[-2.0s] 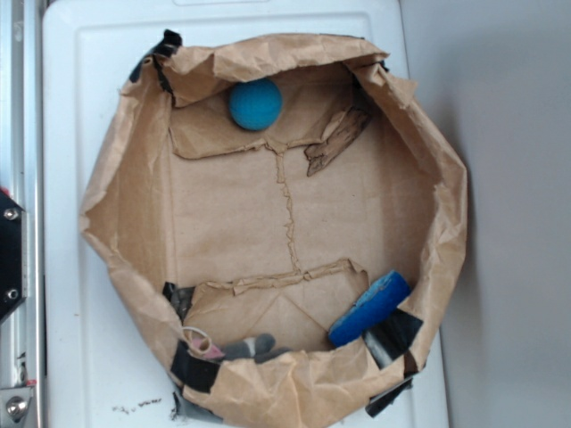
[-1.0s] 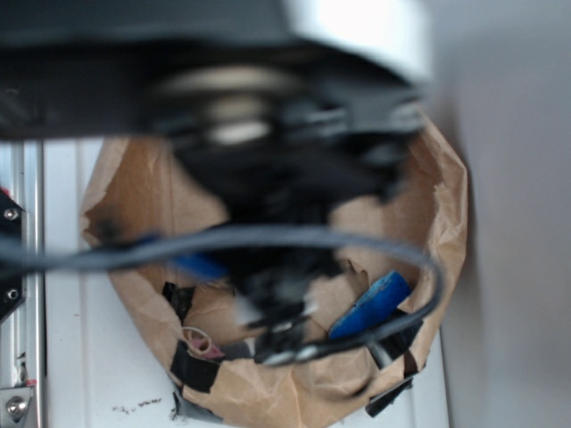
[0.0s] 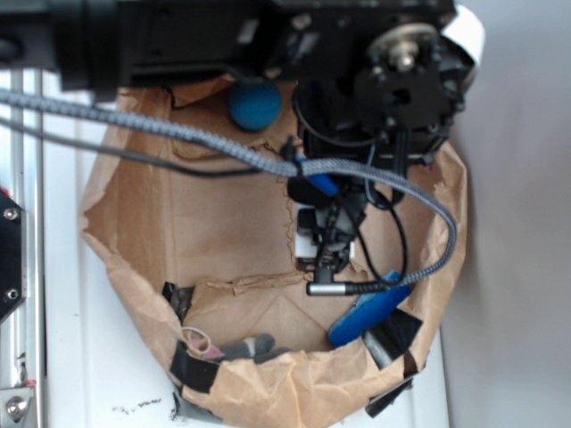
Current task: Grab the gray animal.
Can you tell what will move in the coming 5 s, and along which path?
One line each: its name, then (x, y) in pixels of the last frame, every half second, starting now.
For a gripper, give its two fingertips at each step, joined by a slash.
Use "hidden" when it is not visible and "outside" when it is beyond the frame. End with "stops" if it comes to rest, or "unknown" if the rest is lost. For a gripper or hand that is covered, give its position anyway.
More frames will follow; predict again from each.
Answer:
black robot gripper: (312, 183)/(360, 189) (248, 211)/(297, 215) (209, 225)/(258, 229) (207, 218)/(255, 225) (205, 212)/(252, 222) (205, 218)/(252, 230) (214, 276)/(263, 284) (219, 284)/(268, 294) (225, 292)/(272, 305) (214, 325)/(261, 338) (221, 324)/(267, 339)

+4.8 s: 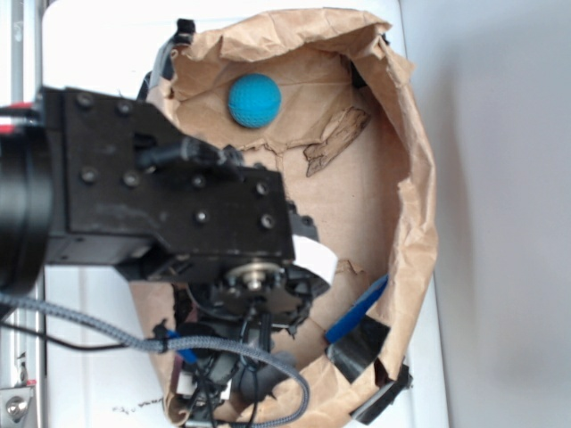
gray plush animal: (243, 367) (245, 364) (246, 361) (246, 360) (246, 361) (247, 362) (247, 364) (242, 366) (234, 369) (226, 371) (225, 374)
black robot gripper: (203, 337)/(252, 350) (246, 305)/(291, 323) (286, 271)/(328, 290) (303, 253)/(345, 267) (265, 291)/(308, 306) (250, 310)/(293, 325) (236, 329)/(277, 345) (220, 337)/(262, 353) (202, 337)/(245, 353) (185, 337)/(229, 353) (178, 344)/(225, 360)

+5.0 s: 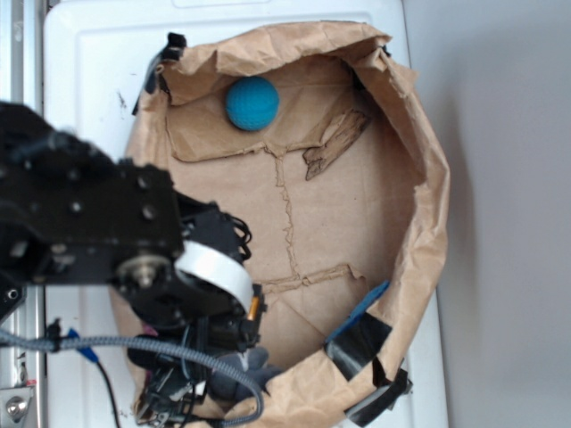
gray plush animal: (225, 374) (232, 378) (237, 379) (240, 385) (243, 391) (243, 387) (243, 384) (244, 385) (244, 386) (250, 386) (251, 386)
black robot gripper: (178, 344)/(225, 360) (193, 350)/(241, 363) (212, 330)/(260, 342) (204, 354)/(253, 365) (196, 379)/(245, 388) (210, 344)/(258, 351) (236, 324)/(283, 331) (256, 337)/(301, 347) (266, 339)/(309, 350) (270, 342)/(310, 356) (263, 343)/(302, 361)

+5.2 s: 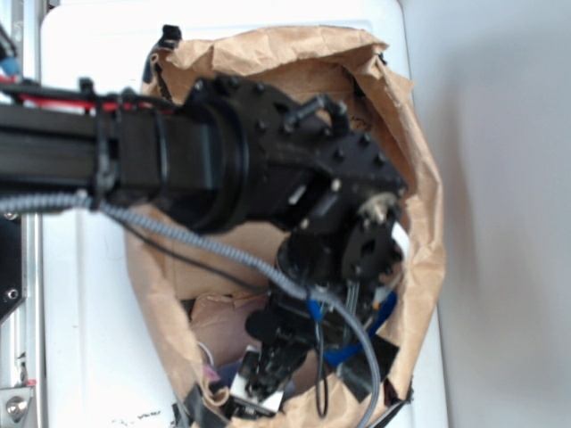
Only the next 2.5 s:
gray plush animal: (248, 386) (248, 386) (250, 388) (252, 389) (251, 371) (248, 326)
black robot gripper: (254, 343)/(294, 362) (260, 344)/(299, 360) (246, 376)/(284, 395) (248, 378)/(281, 395) (244, 359)/(274, 374) (236, 311)/(267, 324)

